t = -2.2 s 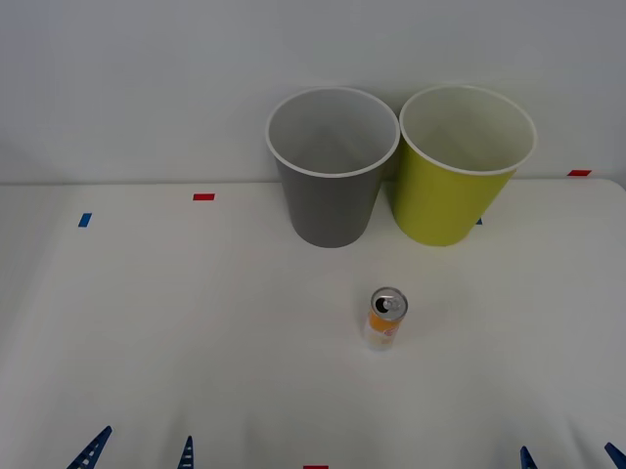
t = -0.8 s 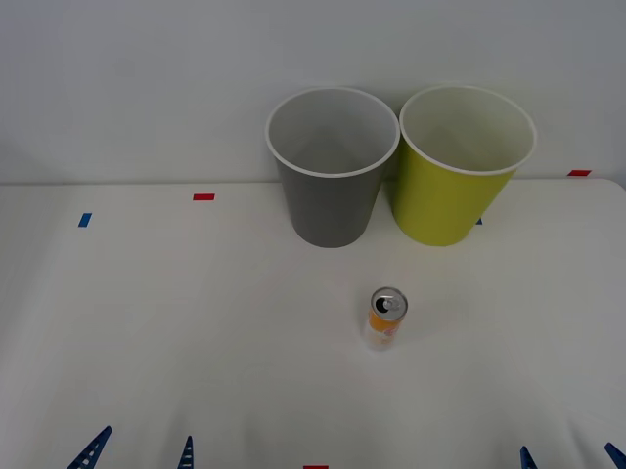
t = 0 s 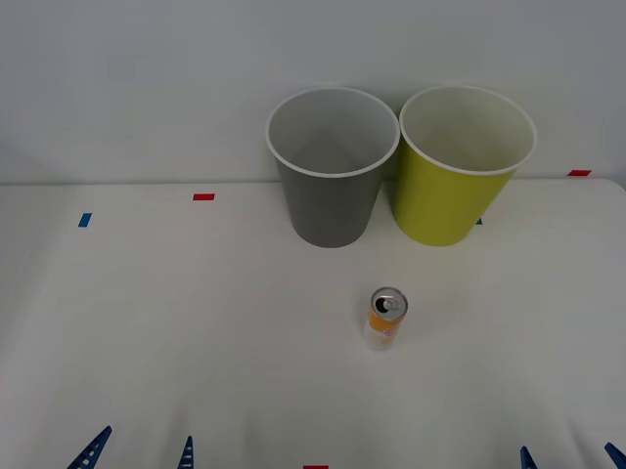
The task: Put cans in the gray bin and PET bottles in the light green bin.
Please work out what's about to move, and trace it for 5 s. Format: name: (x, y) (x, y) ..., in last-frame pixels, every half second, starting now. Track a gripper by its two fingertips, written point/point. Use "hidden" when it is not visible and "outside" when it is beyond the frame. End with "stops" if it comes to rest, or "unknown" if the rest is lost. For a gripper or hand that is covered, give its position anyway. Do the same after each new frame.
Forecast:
robot's right gripper: (528, 450)/(605, 446) (528, 450)/(605, 446) (533, 463)/(612, 457) (454, 435)/(521, 409) (407, 395)/(471, 365) (384, 353)/(447, 327) (373, 335)/(434, 310) (355, 317)/(413, 291) (347, 312)/(405, 285) (355, 305)/(405, 283) (381, 293)/(387, 291)

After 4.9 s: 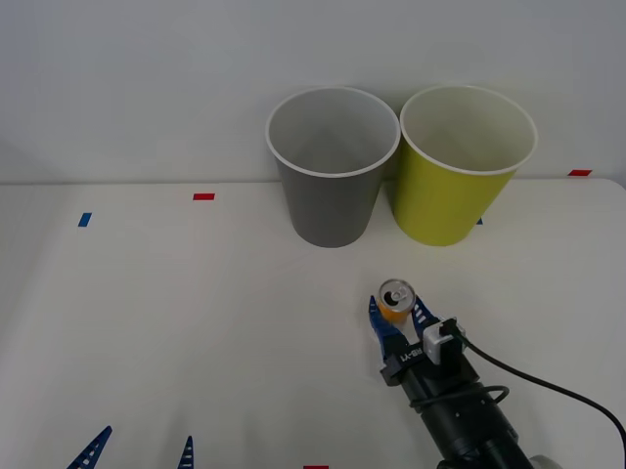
orange and white can: (393, 312) (402, 299) (412, 287) (424, 273) (431, 241) (430, 186) (420, 100) (391, 62) (358, 47) (347, 49) (340, 52)
robot's right gripper: (378, 294)/(389, 290) (387, 289)/(390, 288) (403, 267)/(406, 266) (413, 253)/(415, 252) (417, 223)/(419, 222) (417, 163)/(419, 162) (408, 77)/(410, 76) (378, 14)/(380, 14) (346, 19)/(348, 18) (332, 22)/(334, 22) (325, 28)/(326, 28)

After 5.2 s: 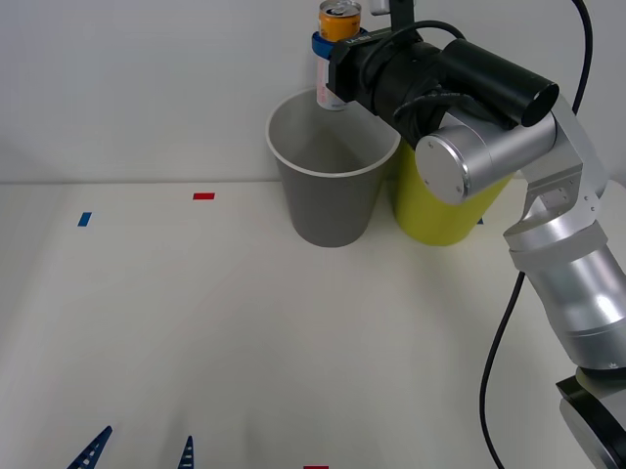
orange and white can: (336, 54) (343, 134) hidden (326, 190) (317, 182) hidden hidden hidden hidden hidden hidden
robot's right gripper: (323, 28)/(325, 28) (299, 33)/(344, 21) (322, 41)/(393, 23) (408, 84)/(482, 70) (465, 129)/(536, 122) (492, 178)/(561, 185) (502, 200)/(573, 203) (494, 228)/(562, 226) (477, 264)/(544, 259) (483, 297)/(551, 287) (500, 358)/(570, 347)

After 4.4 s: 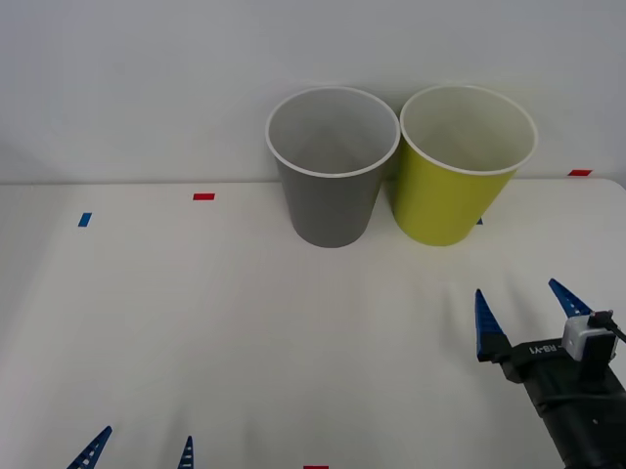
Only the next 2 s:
robot's right gripper: (481, 289)/(549, 280) (497, 346)/(567, 335) (513, 401)/(588, 390) (520, 421)/(595, 413) (517, 425)/(591, 416)

